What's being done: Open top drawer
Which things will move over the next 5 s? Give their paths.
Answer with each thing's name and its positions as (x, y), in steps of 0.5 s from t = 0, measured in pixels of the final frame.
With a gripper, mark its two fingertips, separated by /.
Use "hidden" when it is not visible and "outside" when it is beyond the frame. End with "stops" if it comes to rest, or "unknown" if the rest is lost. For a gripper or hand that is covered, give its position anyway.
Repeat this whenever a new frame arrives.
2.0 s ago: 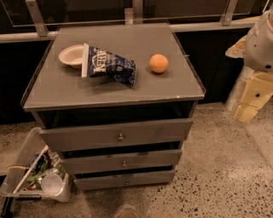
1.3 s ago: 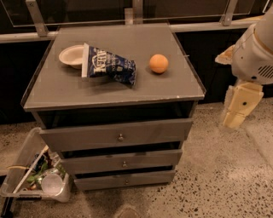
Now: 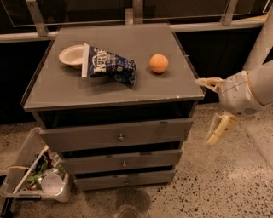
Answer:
robot gripper: (196, 81)/(209, 144) (194, 82)/(207, 146) (186, 87)/(199, 150) (180, 95)/(192, 155) (176, 102)/(186, 158) (171, 107)/(180, 159) (166, 107)/(174, 158) (163, 107)/(171, 156) (161, 108)/(167, 155) (159, 110)/(163, 153) (157, 112)/(160, 150)

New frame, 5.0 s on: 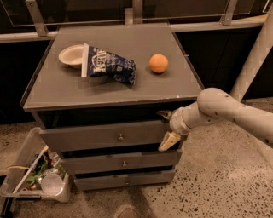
gray wooden drawer: (117, 120) (117, 122) (116, 124) (116, 126) (116, 126) (116, 127) (116, 128) (116, 128) (116, 130) (115, 133) (115, 135)
robot gripper: (157, 112)/(160, 150) (157, 117)/(157, 138) (157, 121)/(157, 136) (157, 123)/(157, 139) (157, 125)/(157, 141) (157, 125)/(158, 143) (156, 125)/(158, 150) (160, 123)/(160, 156) (160, 128)/(160, 148) (161, 132)/(161, 147) (160, 134)/(160, 148)

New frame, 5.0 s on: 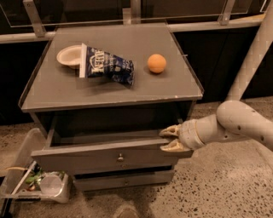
gray wooden drawer: (115, 135) (115, 135) (115, 135) (115, 135) (115, 135) (115, 139) (115, 141) (115, 144) stops
robot gripper: (160, 134)/(160, 148) (160, 134)/(161, 148) (160, 135)/(161, 149) (162, 132)/(164, 165) (169, 127)/(173, 184) (169, 135)/(168, 176) (167, 143)/(167, 159) (166, 147)/(167, 162) (166, 147)/(167, 162) (166, 147)/(167, 165) (165, 146)/(166, 172)

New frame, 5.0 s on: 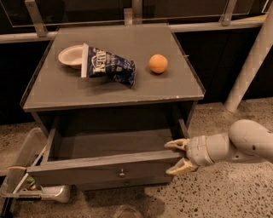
gray wooden drawer: (115, 145) (115, 145) (114, 146) (114, 149) (114, 151) (114, 152) (114, 153) (114, 153) (114, 155) (114, 158) (114, 159)
robot gripper: (165, 146)/(166, 172) (168, 139)/(170, 179) (166, 147)/(166, 168) (167, 153)/(167, 172) (167, 156)/(168, 174) (168, 158)/(168, 176) (168, 159)/(168, 178) (168, 158)/(169, 179) (171, 157)/(172, 185) (173, 160)/(174, 191) (174, 165)/(175, 191)

